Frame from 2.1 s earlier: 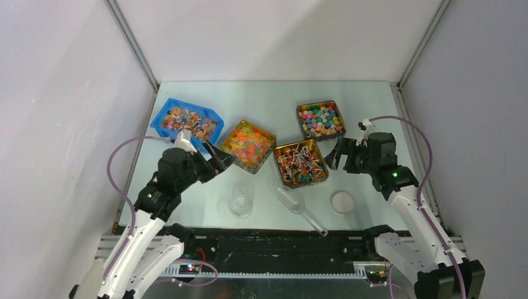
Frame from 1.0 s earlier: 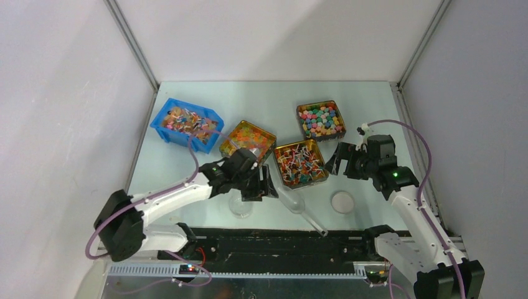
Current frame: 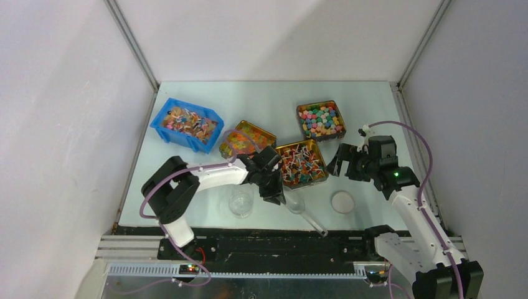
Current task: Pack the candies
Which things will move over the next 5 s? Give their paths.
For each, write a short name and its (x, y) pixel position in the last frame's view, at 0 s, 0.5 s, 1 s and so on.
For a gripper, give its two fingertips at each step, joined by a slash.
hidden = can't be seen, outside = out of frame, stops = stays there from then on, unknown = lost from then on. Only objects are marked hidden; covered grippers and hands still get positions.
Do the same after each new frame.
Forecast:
clear plastic scoop: (299, 206) (303, 204) (294, 195) (281, 176) (270, 168) (269, 168) (267, 168) (269, 165) (280, 159) (287, 162) (289, 163)
robot's left gripper: (281, 203)/(285, 202) (289, 196)/(289, 196) (279, 187)/(279, 187) (267, 172)/(267, 172) (257, 167)/(257, 167) (256, 169)/(256, 169) (256, 169)/(256, 169) (253, 175)/(259, 166) (248, 156)/(261, 150) (269, 154)/(282, 153) (272, 163)/(279, 162)
robot's right gripper: (327, 168)/(347, 172) (326, 169)/(347, 172) (315, 177)/(335, 174) (295, 194)/(311, 179) (296, 193)/(311, 177) (299, 191)/(310, 177) (296, 191)/(302, 183) (296, 191)/(299, 186) (300, 185)/(304, 181) (303, 189)/(307, 185) (305, 187)/(309, 184)

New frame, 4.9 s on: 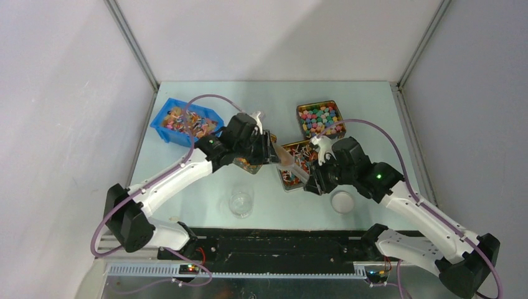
clear plastic scoop: (289, 163) (289, 164) (291, 168) (294, 168) (301, 163) (311, 159) (316, 171) (316, 182) (314, 189) (311, 187) (309, 185)
gold tin of lollipops: (300, 164) (300, 164) (300, 164) (300, 164) (300, 164) (300, 164) (300, 166) (301, 178) (298, 184) (294, 185) (291, 187)
robot's left gripper: (272, 161)/(280, 160) (273, 163)/(281, 161) (274, 167)/(280, 165) (270, 169)/(282, 166) (266, 171)/(276, 167) (274, 170)/(281, 167) (280, 171)/(280, 171) (279, 182)/(280, 182) (275, 186)/(275, 186) (272, 186)/(272, 186) (269, 184)/(269, 184)
robot's right gripper: (305, 187)/(309, 184) (307, 185)/(311, 182) (308, 183)/(313, 180) (310, 181)/(315, 178) (321, 178)/(326, 175) (325, 171)/(330, 169) (328, 179)/(333, 178) (327, 188)/(332, 187) (324, 194)/(330, 192) stops

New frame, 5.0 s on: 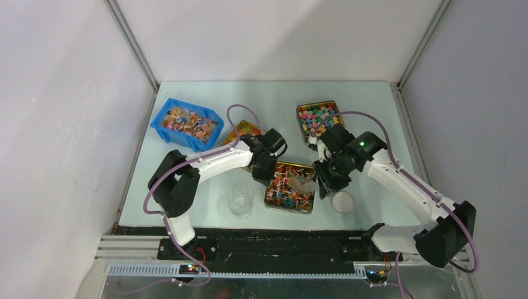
clear plastic scoop: (309, 185) (311, 197) (305, 196) (299, 192) (297, 191) (295, 190) (294, 189) (295, 190) (297, 190) stops
robot's left gripper: (269, 185)/(269, 185) (266, 187)/(271, 187) (266, 187)/(271, 187) (269, 185)/(273, 186) (262, 182)/(267, 181) (264, 182)/(269, 182) (265, 182)/(270, 181) (259, 172)/(270, 169) (245, 167)/(255, 162) (231, 188)/(241, 183) (220, 201)/(229, 198)
robot's right gripper: (322, 197)/(327, 194) (324, 205)/(329, 203) (320, 208)/(326, 206) (314, 205)/(319, 202) (312, 204)/(316, 201) (306, 205)/(311, 202) (306, 203)/(310, 200) (309, 206)/(313, 203) (310, 207)/(314, 203) (312, 209)/(316, 205) (314, 212)/(319, 208)

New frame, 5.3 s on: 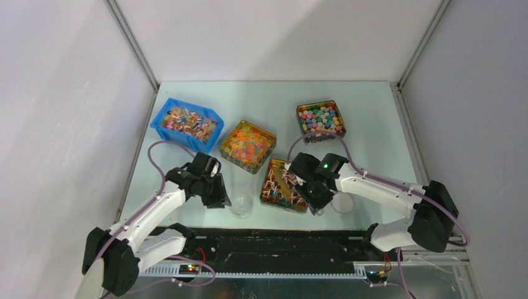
clear plastic scoop: (300, 189) (300, 189) (300, 189) (298, 189) (295, 188) (292, 187) (283, 190) (273, 195) stops
clear round jar: (241, 203) (245, 194) (249, 185) (252, 183) (254, 183) stops
robot's left gripper: (224, 206)/(230, 204) (229, 198)/(229, 198) (236, 183)/(236, 183) (244, 182)/(249, 182) (238, 184)/(253, 183) (227, 181)/(246, 176) (222, 187)/(242, 179) (222, 188)/(241, 180) stops
robot's right gripper: (314, 212)/(319, 208) (314, 212)/(319, 208) (315, 212)/(319, 209) (316, 212)/(321, 208) (317, 212)/(322, 208) (310, 210)/(315, 206) (299, 215)/(303, 211) (293, 219)/(297, 215) (291, 217)/(295, 214) stops

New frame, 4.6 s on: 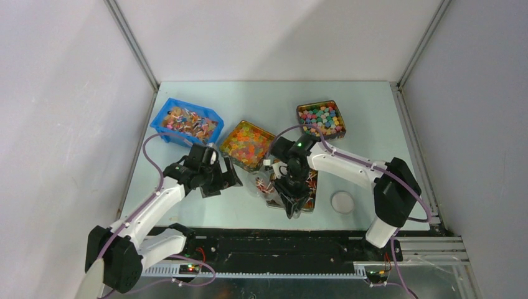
robot's left gripper: (221, 192)/(240, 184) (221, 192)/(240, 184) (221, 192)/(240, 184) (221, 192)/(241, 183) (221, 192)/(241, 184) (220, 194)/(240, 186) (226, 187)/(246, 182) (229, 189)/(249, 185) (232, 190)/(249, 187) (233, 190)/(249, 187) (239, 190)/(252, 186)

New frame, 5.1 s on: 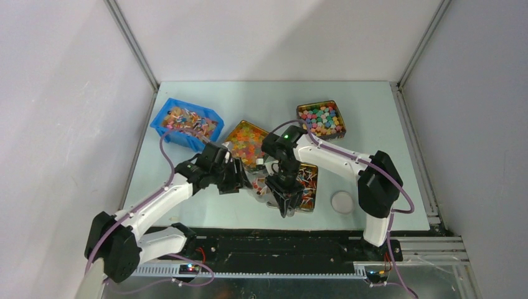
clear plastic scoop: (267, 192) (267, 191) (267, 191) (267, 189) (267, 188) (270, 185) (275, 180) (300, 182) (305, 193) (303, 189) (302, 187)
robot's left gripper: (239, 190)/(251, 187) (242, 189)/(251, 187) (242, 191)/(251, 188) (241, 190)/(251, 187) (241, 189)/(251, 186) (238, 187)/(251, 184) (239, 173)/(252, 170) (252, 184)/(264, 180) (264, 195)/(277, 192) (277, 183)/(289, 180) (280, 187)/(289, 185)
robot's right gripper: (285, 216)/(290, 213) (284, 214)/(290, 212) (284, 213)/(290, 211) (284, 211)/(289, 209) (284, 209)/(290, 207) (284, 208)/(289, 206) (291, 201)/(296, 199) (313, 202)/(318, 200) (321, 215)/(326, 212) (319, 212)/(325, 209) (314, 203)/(320, 201)

